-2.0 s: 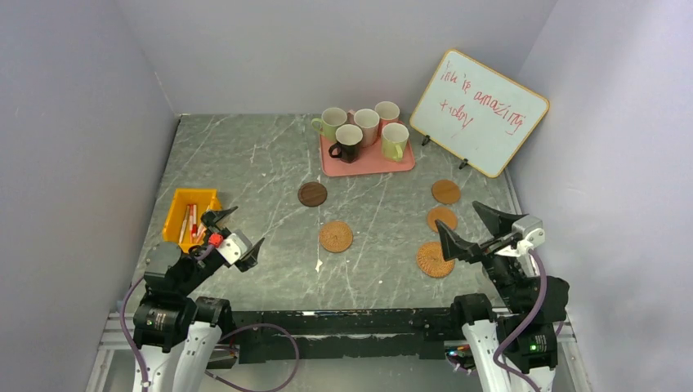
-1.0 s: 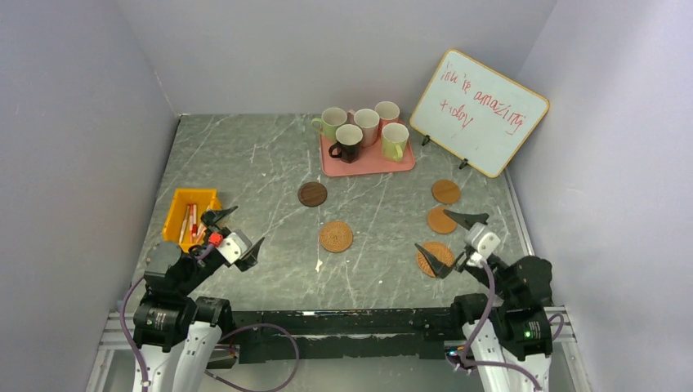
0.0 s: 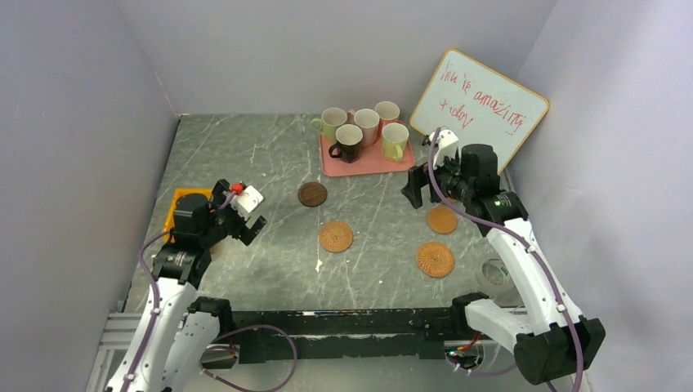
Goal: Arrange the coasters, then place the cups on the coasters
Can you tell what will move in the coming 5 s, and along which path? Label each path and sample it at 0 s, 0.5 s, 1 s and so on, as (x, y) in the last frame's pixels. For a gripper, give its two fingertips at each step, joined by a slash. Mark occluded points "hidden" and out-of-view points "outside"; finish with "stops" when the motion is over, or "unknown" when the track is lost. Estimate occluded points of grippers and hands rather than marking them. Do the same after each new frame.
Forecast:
robot's left gripper: (238, 194)/(263, 218) (257, 187)/(278, 212) (280, 183)/(296, 210) (290, 171)/(306, 198) (302, 177)/(313, 207) (313, 184)/(321, 212) (307, 182)/(316, 210) (297, 183)/(310, 207) (288, 171)/(307, 192) (292, 174)/(311, 194) (276, 160)/(298, 176)
robot's right gripper: (403, 189)/(430, 175) (411, 181)/(440, 164) (397, 182)/(423, 165) (390, 179)/(415, 160) (384, 189)/(408, 170) (383, 195)/(406, 176) (385, 192)/(408, 173) (391, 188)/(416, 170) stops

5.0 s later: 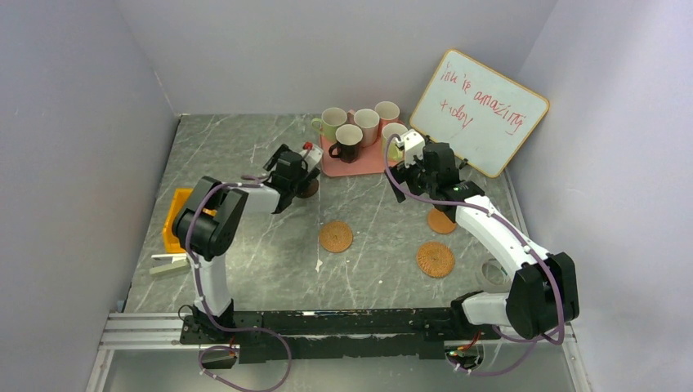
dark brown wooden coaster: (305, 186) (299, 185) (289, 195) (287, 197) hidden (273, 212) stops
smooth light wooden coaster: (442, 220) (442, 220) (442, 220) (442, 220) (442, 220) (442, 220) hidden hidden hidden (365, 228) (365, 228)
robot's left gripper: (276, 160)/(298, 176) (268, 166)/(289, 184) (261, 180)/(279, 201) (261, 175)/(279, 196) (252, 188)/(270, 211) (244, 189)/(264, 211) (245, 189)/(269, 208) stops
robot's right gripper: (393, 186)/(420, 169) (394, 185)/(421, 169) (394, 186)/(421, 169) (394, 186)/(420, 169) (405, 187)/(432, 172) (423, 207)/(448, 189) (439, 225)/(461, 204) (417, 223)/(435, 200) (364, 227)/(373, 199) (370, 200)/(389, 174) (441, 189)/(468, 177)

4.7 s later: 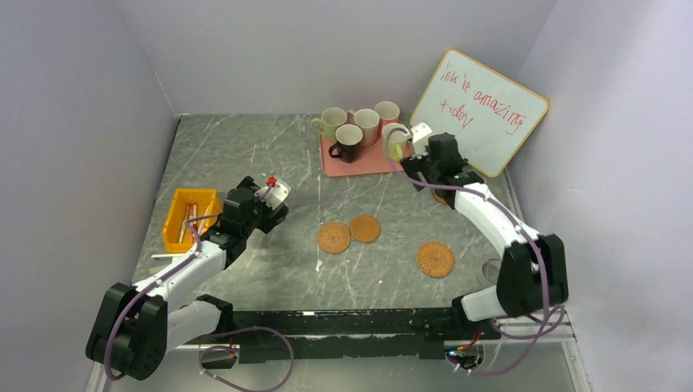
woven tan coaster: (334, 237) (334, 237) (334, 237) (334, 237) (334, 238) (335, 238) (336, 249) (342, 262) stops
smooth light wooden coaster: (446, 192) (426, 200) (406, 209) (390, 215) (390, 215) (390, 215) (390, 215) (390, 215) hidden hidden hidden
robot's left gripper: (248, 190)/(272, 210) (248, 191)/(272, 211) (249, 191)/(272, 211) (253, 192)/(276, 213) (248, 190)/(271, 209) (232, 191)/(258, 207) (231, 191)/(257, 206) (231, 191)/(257, 206) (240, 180)/(264, 196) (242, 184)/(265, 201) (233, 181)/(256, 197)
robot's right gripper: (418, 175)/(445, 159) (443, 196)/(469, 184) (411, 200)/(432, 182) (377, 215)/(392, 190) (335, 237)/(342, 205) (336, 246)/(342, 216) (341, 259)/(341, 228) (359, 282)/(353, 252) (350, 257)/(350, 224) (348, 238)/(353, 205) (349, 235)/(355, 203)

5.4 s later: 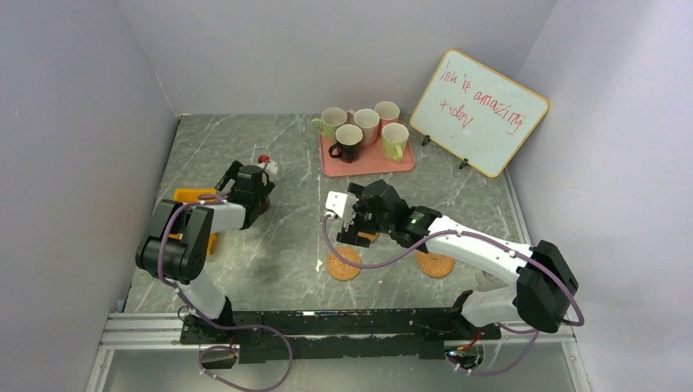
smooth light wooden coaster: (365, 228) (365, 228) (364, 228) (349, 226) (330, 222) (330, 222) (328, 221) (325, 220) (304, 210) (287, 203) (287, 203)
robot's left gripper: (223, 180)/(247, 194) (219, 180)/(246, 193) (231, 176)/(258, 190) (235, 179)/(262, 194) (251, 180)/(275, 198) (295, 184)/(311, 210) (315, 194)/(325, 221) (306, 185)/(318, 210) (285, 176)/(300, 199) (270, 170)/(287, 191) (246, 167)/(268, 185)
robot's right gripper: (349, 232)/(356, 200) (352, 224)/(363, 194) (360, 230)/(370, 201) (336, 222)/(348, 195) (330, 194)/(350, 170) (373, 161)/(401, 143) (378, 159)/(407, 142) stops

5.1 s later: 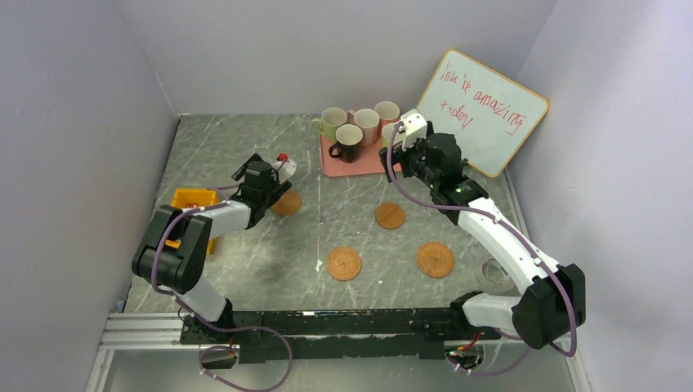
robot's left gripper: (245, 170)/(266, 188) (240, 176)/(261, 194) (246, 179)/(268, 197) (249, 182)/(270, 201) (246, 181)/(268, 199) (251, 182)/(272, 201) (259, 184)/(278, 204) (253, 179)/(275, 198) (258, 179)/(280, 199) stops
robot's right gripper: (381, 159)/(410, 142) (383, 158)/(411, 141) (383, 158)/(412, 141) (383, 158)/(412, 141) (383, 159)/(411, 141) (383, 158)/(412, 141) (383, 158)/(411, 141) (369, 178)/(392, 158) (369, 200)/(385, 175) (398, 219)/(413, 195) (411, 221)/(427, 197)

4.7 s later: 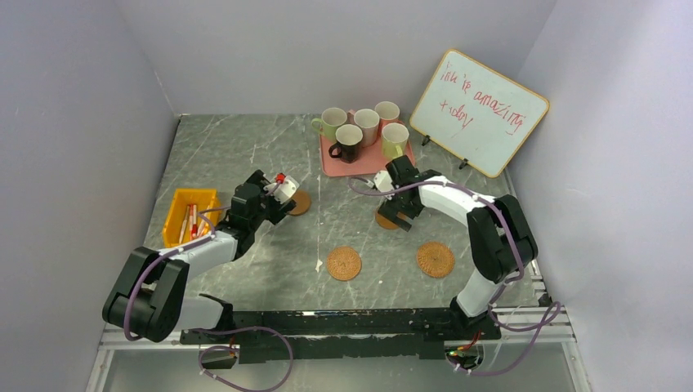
smooth light wooden coaster: (390, 215) (387, 215) (358, 209) (341, 206) hidden hidden hidden hidden hidden (340, 205) (340, 205)
robot's left gripper: (260, 180)/(282, 200) (261, 181)/(282, 202) (262, 182)/(284, 203) (280, 176)/(299, 199) (268, 178)/(288, 199) (266, 179)/(287, 200) (266, 179)/(287, 200) (266, 180)/(287, 200) (271, 186)/(290, 207) (280, 195)/(296, 218) (278, 194)/(295, 217)
robot's right gripper: (407, 225)/(422, 200) (404, 216)/(420, 193) (356, 216)/(369, 190) (352, 204)/(366, 176) (342, 227)/(351, 198) (341, 219)/(353, 193) (340, 215)/(354, 189) (335, 220)/(347, 191) (337, 237)/(344, 208) stops

